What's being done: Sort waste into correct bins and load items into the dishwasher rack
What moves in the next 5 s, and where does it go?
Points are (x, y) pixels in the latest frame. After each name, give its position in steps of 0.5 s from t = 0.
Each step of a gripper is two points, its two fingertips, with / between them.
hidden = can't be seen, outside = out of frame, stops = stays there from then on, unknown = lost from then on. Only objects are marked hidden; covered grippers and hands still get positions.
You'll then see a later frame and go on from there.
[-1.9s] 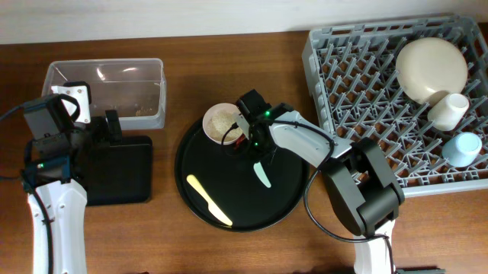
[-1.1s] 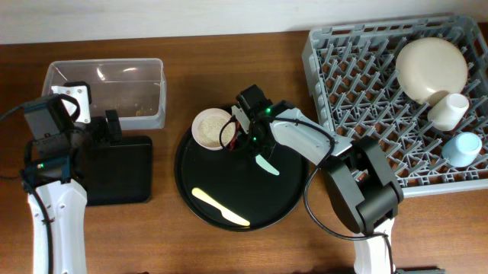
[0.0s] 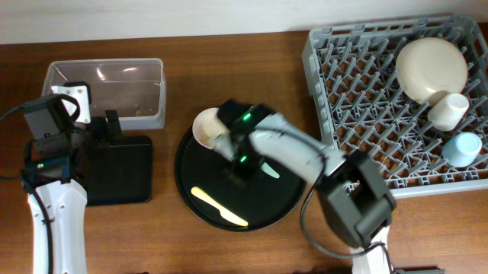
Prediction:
yellow plastic knife: (220, 207) (220, 207) (220, 207) (219, 206) (221, 199) (223, 192) (223, 190) (224, 191) (221, 186) (258, 139) (334, 81)
robot's right gripper: (233, 188)/(242, 177) (209, 210)/(213, 194) (212, 214)/(215, 194) (212, 209)/(213, 200) (216, 193)/(218, 185) (212, 200)/(218, 185) (213, 195)/(215, 186) (216, 192)/(216, 189) (213, 185)/(214, 183) (224, 116)/(226, 114) (333, 69)/(336, 68)

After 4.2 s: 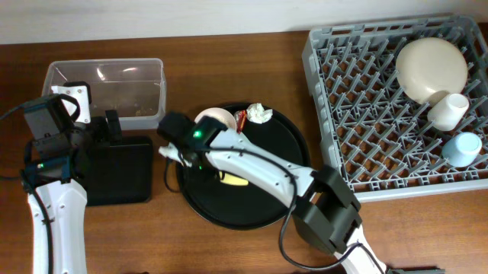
yellow plastic knife: (213, 174) (289, 115) (336, 86) (334, 105) (332, 114) stops
mint green plastic knife: (256, 152) (256, 152) (256, 152) (256, 152) (256, 152) (256, 152) (256, 153) (256, 156) (252, 164) stops
round black tray: (243, 166) (243, 166) (243, 166) (243, 166) (243, 166) (243, 166) (243, 167) (241, 171) (236, 173) stops
red wrapper: (239, 128) (239, 128) (239, 128) (239, 128) (239, 128) (239, 128) (238, 130) (236, 136) (240, 137) stops
crumpled white napkin: (259, 113) (259, 113) (259, 113) (259, 113) (259, 113) (259, 113) hidden hidden hidden (269, 131) (268, 130)
robot's right gripper: (206, 171)/(207, 168) (266, 88)/(268, 87) (345, 68)/(348, 68) (315, 95)/(342, 92) (272, 118)/(284, 112) (251, 154)/(259, 143) (246, 149)/(252, 141) (250, 154)/(251, 153) (253, 174)/(257, 170) (248, 157)/(256, 149) (250, 148)/(260, 139)

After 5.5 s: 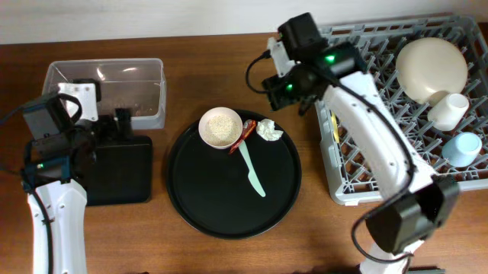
pink bowl: (220, 127) (220, 127) (220, 127) (220, 127) (220, 127) (220, 128) (220, 127) (216, 125) (172, 134) (118, 145) (99, 152)
white rice: (220, 127) (220, 127) (220, 127) (220, 127) (220, 127) (220, 128) (218, 127) (214, 126) (170, 136) (117, 148) (99, 156)
robot's left gripper: (88, 113)/(129, 111) (117, 104)/(153, 108) (168, 105)/(204, 110) (186, 109)/(210, 110) (196, 118)/(209, 119) (202, 125)/(203, 125) (203, 124)/(203, 124) (201, 122)/(201, 122) (174, 125)/(174, 125) (90, 148)/(90, 148) (68, 149)/(68, 149)
robot's right gripper: (266, 98)/(290, 89) (271, 89)/(307, 82) stops

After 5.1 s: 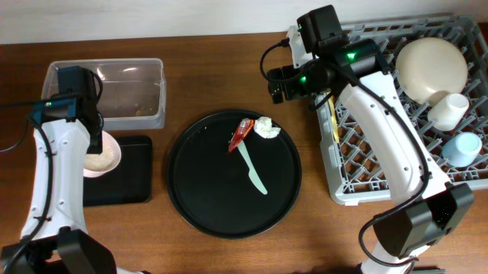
pink bowl: (97, 154) (84, 164) (77, 158) (76, 162) (81, 156) (88, 149) (92, 146) (95, 144) (93, 147) (89, 149) hidden
white rice: (97, 158) (87, 167) (83, 162) (111, 175) (117, 174) (117, 171) stops
robot's left gripper: (68, 151)/(68, 151) (55, 160)/(55, 160) (51, 151)/(51, 151) (57, 154)/(57, 154) (74, 143)/(74, 143) (78, 134)/(78, 134) (84, 136)/(84, 136) (86, 124)/(86, 124) (89, 130)/(89, 130) (82, 139)/(82, 139) (108, 131)/(108, 131)

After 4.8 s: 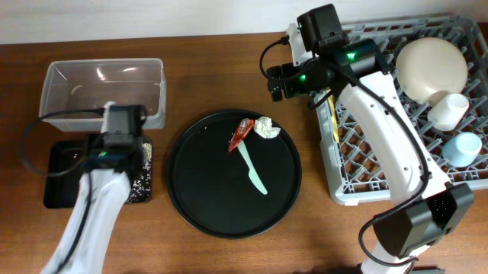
pink bowl: hidden hidden (214, 167) (214, 167) (214, 167) (214, 167) (215, 168) (215, 169) (228, 149) (300, 91) (380, 56)
robot's left gripper: (96, 145)/(96, 145) (152, 135)/(152, 135) (193, 162)/(202, 164) (144, 123)/(183, 125) (57, 138)/(102, 119) stops
robot's right gripper: (270, 86)/(306, 79) (270, 86)/(306, 79) (271, 90)/(307, 82) (255, 139)/(275, 131) (230, 165)/(246, 160) (231, 164)/(235, 163) (234, 163)/(242, 161) (234, 164)/(235, 164) (244, 154)/(244, 154) (315, 68)/(315, 68) (397, 28)/(398, 27)

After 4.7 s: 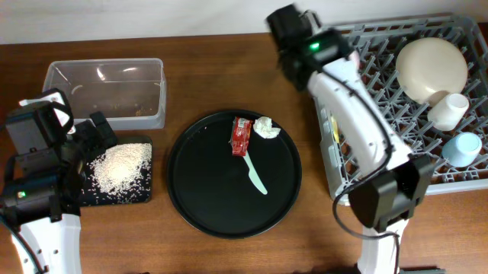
pink bowl: (342, 62) (405, 52) (405, 59) (396, 66) (384, 73) (372, 80) (372, 80) hidden hidden (372, 80) hidden
robot's right gripper: (351, 45)/(352, 45) (417, 30)/(417, 30) (404, 47)/(405, 46) (404, 46)/(404, 46) (389, 53)/(392, 48) (358, 60)/(369, 42) (331, 61)/(352, 37) (272, 82)/(308, 67) (262, 94)/(296, 84) (244, 132)/(269, 124) (264, 113)/(290, 109)

